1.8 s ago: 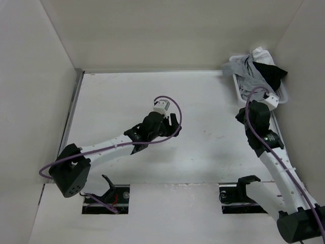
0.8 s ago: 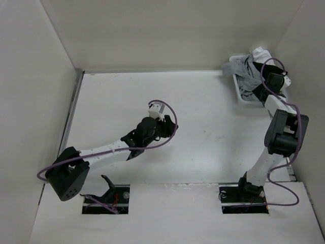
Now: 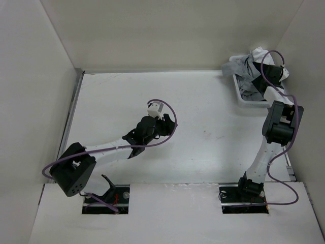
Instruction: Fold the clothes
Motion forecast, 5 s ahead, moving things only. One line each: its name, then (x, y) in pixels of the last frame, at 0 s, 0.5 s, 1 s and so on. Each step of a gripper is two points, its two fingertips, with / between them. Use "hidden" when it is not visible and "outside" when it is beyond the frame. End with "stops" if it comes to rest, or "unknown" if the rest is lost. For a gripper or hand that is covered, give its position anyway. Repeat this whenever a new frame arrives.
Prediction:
gray tank top: (248, 78) (248, 78) (248, 75) (205, 74) (187, 87) (178, 93) (180, 90) (180, 90) (180, 90) (177, 93) (172, 97)
robot's left gripper: (168, 122)/(176, 124) (168, 122)/(176, 123) (166, 120)/(173, 121) (150, 110)/(157, 108) (139, 111)/(146, 109) (143, 127)/(150, 124) (156, 115)/(163, 112) (160, 112)/(164, 110) (160, 110)/(161, 109) (152, 110)/(153, 109) (143, 115)/(144, 114)
robot's right gripper: (255, 82)/(259, 87) (255, 87)/(256, 87) (253, 63)/(253, 63) (216, 24)/(216, 24) (178, 53)/(178, 53) (200, 77)/(202, 78) (200, 95)/(203, 97) (195, 93)/(198, 94) (194, 93)/(198, 94) (194, 101)/(199, 104) (189, 102)/(192, 104)

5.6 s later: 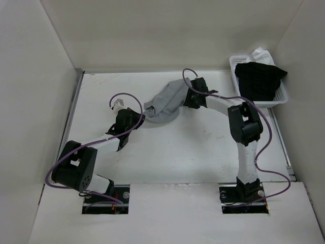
gray tank top: (167, 102) (167, 102) (167, 103) (167, 103) (167, 103) (170, 105) (172, 107) (163, 89) (155, 87) (154, 108) (154, 109)
robot's left gripper: (143, 116)/(144, 115) (143, 118)/(144, 117) (142, 119)/(143, 118) (143, 118)/(143, 117) (143, 116)/(143, 116) (129, 77)/(130, 77) (125, 75)/(126, 74) (122, 72)/(122, 72) (170, 131)/(177, 130) (132, 125)/(137, 121) (107, 141)/(111, 135)
robot's right gripper: (185, 105)/(189, 106) (185, 103)/(188, 104) (185, 103)/(187, 103) (185, 104)/(185, 104) (191, 109)/(191, 109) (223, 75)/(223, 75) (207, 74)/(207, 74) (181, 45)/(181, 45) (199, 90)/(202, 92) (187, 120)/(188, 120) (183, 138)/(186, 138)

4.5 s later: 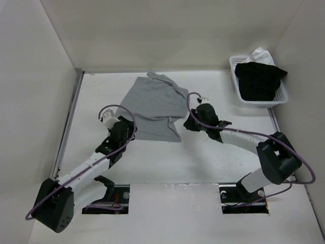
gray tank top: (154, 109) (154, 109) (154, 109) (154, 109) (154, 109) (154, 109) (165, 104) (176, 103) (167, 103) (169, 46) (166, 105)
robot's left gripper: (128, 126)/(133, 122) (107, 141)/(111, 135) (107, 136)/(110, 132) (109, 133)/(110, 132) (113, 131)/(114, 130) (115, 132)/(116, 131) (120, 94)/(121, 93) (87, 53)/(88, 52) (115, 49)/(116, 48) (100, 29)/(102, 28) (122, 120)/(123, 120)
robot's right gripper: (185, 124)/(187, 124) (183, 138)/(186, 138) (179, 138)/(182, 138) (181, 138)/(187, 138) (179, 140)/(185, 140) (180, 139)/(180, 139) (200, 100)/(200, 100) (252, 48)/(252, 48) (204, 38)/(204, 38) (227, 21)/(227, 21) (198, 129)/(198, 129)

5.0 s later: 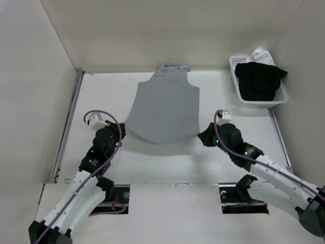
gray tank top: (166, 107) (167, 113) (163, 121) (163, 121) (166, 108) (169, 104) (169, 104) (169, 104) (169, 104) (168, 104) (166, 111)
robot's left gripper: (122, 124)/(123, 123) (122, 125)/(123, 124) (117, 126)/(118, 125) (120, 121)/(121, 120) (134, 77)/(135, 76) (131, 89)/(134, 86) (130, 124)/(134, 120) (134, 122)/(136, 120) (133, 123)/(134, 122) (133, 123)/(134, 121) (130, 111)/(131, 111)
robot's right gripper: (198, 134)/(198, 134) (198, 145)/(198, 145) (190, 150)/(190, 150) (196, 145)/(196, 145) (204, 89)/(204, 89) (198, 91)/(201, 92) (202, 120)/(206, 121) (201, 123)/(204, 126) (200, 124)/(204, 127) (200, 124)/(201, 125) (201, 118)/(201, 118)

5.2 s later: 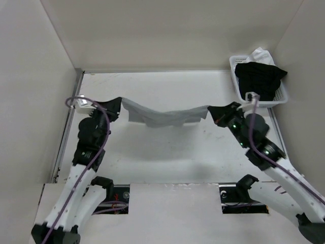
gray tank top: (164, 116) (163, 141) (163, 126) (164, 133) (163, 137) (162, 139) (161, 139) (174, 136) (176, 137) (175, 137) (178, 136)
robot's left gripper: (119, 98)/(120, 97) (119, 100)/(120, 99) (127, 102)/(128, 101) (123, 119)/(124, 118) (123, 136)/(124, 135) (118, 146)/(120, 143) (134, 143)/(137, 142) (154, 134)/(158, 133) (155, 127)/(158, 125) (136, 124)/(140, 122) (151, 134)/(159, 132)
robot's right gripper: (209, 106)/(209, 106) (209, 107)/(209, 107) (197, 99)/(197, 99) (202, 120)/(202, 120) (203, 140)/(203, 140) (202, 141)/(207, 144) (194, 137)/(196, 138) (204, 131)/(204, 131) (189, 120)/(189, 120) (152, 133)/(158, 133) (193, 132)/(194, 132)

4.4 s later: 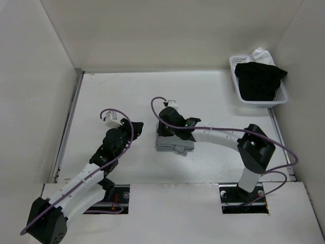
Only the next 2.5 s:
gray tank top: (175, 138) (177, 136) (179, 135) stops
robot's left gripper: (138, 125)/(142, 123) (149, 131)/(155, 129) (159, 138)/(165, 137) (161, 136)/(168, 134) (144, 129)/(155, 126) (143, 131)/(153, 128)
robot's right gripper: (158, 131)/(161, 131) (181, 129)/(181, 129) (197, 132)/(201, 133) (194, 133)/(200, 135) (200, 128)/(209, 131) (220, 129)/(222, 131)

